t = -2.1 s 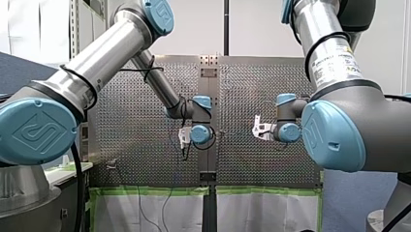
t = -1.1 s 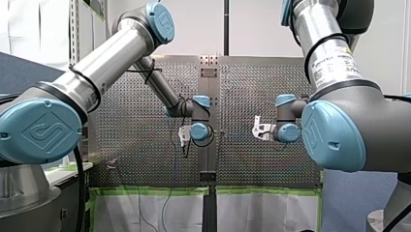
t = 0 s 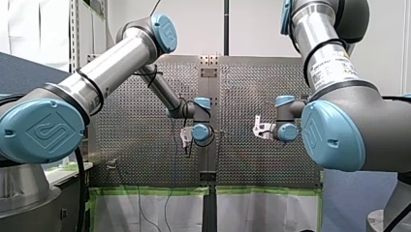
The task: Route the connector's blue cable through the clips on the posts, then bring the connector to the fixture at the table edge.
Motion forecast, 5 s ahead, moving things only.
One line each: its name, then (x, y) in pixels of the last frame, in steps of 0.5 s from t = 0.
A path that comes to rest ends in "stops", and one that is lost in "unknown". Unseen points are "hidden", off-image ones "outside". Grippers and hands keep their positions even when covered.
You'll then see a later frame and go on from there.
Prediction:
robot's left gripper: (208, 131) (208, 132) (208, 133) (208, 132) (207, 132) (208, 133) (211, 136) (208, 138) (210, 134) (211, 132) (217, 134)
robot's right gripper: (268, 131) (266, 132) (266, 131) (265, 129) (262, 135) (260, 135) stops

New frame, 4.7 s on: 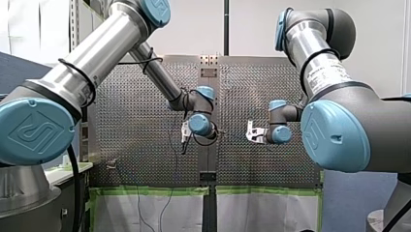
robot's left gripper: (214, 133) (218, 132) (218, 133) (217, 132) (217, 133) (216, 133) (216, 123) (207, 119) (204, 115) (196, 109) (187, 108)

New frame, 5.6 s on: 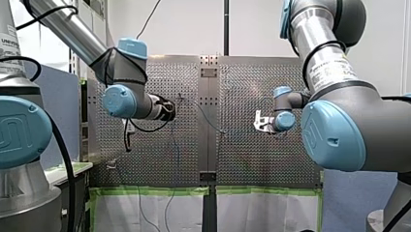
thin blue cable: (181, 148) (183, 147) (184, 145) (186, 144) (188, 143) stops
robot's left gripper: (173, 112) (170, 113) (166, 113) (163, 113) (164, 116) (163, 116) (162, 118) stops
robot's right gripper: (270, 128) (274, 115) (279, 103) (289, 89) (301, 85) (304, 92) (306, 94) (310, 97) (310, 98) (306, 100) (306, 98)

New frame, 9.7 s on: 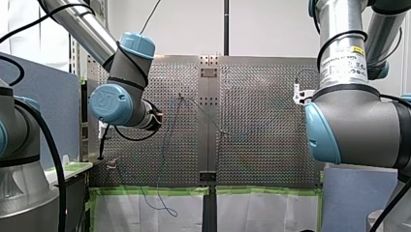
robot's left gripper: (157, 121) (157, 121) (157, 121) (157, 121) (155, 120) (154, 120) (154, 120) (151, 120) (157, 120) (166, 122) (157, 131)
robot's right gripper: (303, 97) (305, 97) (307, 97) (309, 97) (312, 97) (318, 99) (317, 91) (304, 86) (293, 95) (282, 108) (268, 121)

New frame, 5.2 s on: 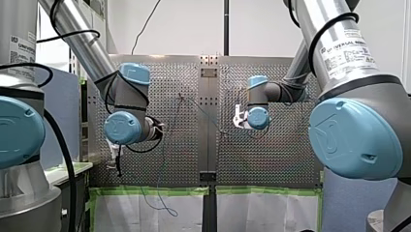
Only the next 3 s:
robot's right gripper: (260, 122) (243, 122) (229, 123) stops

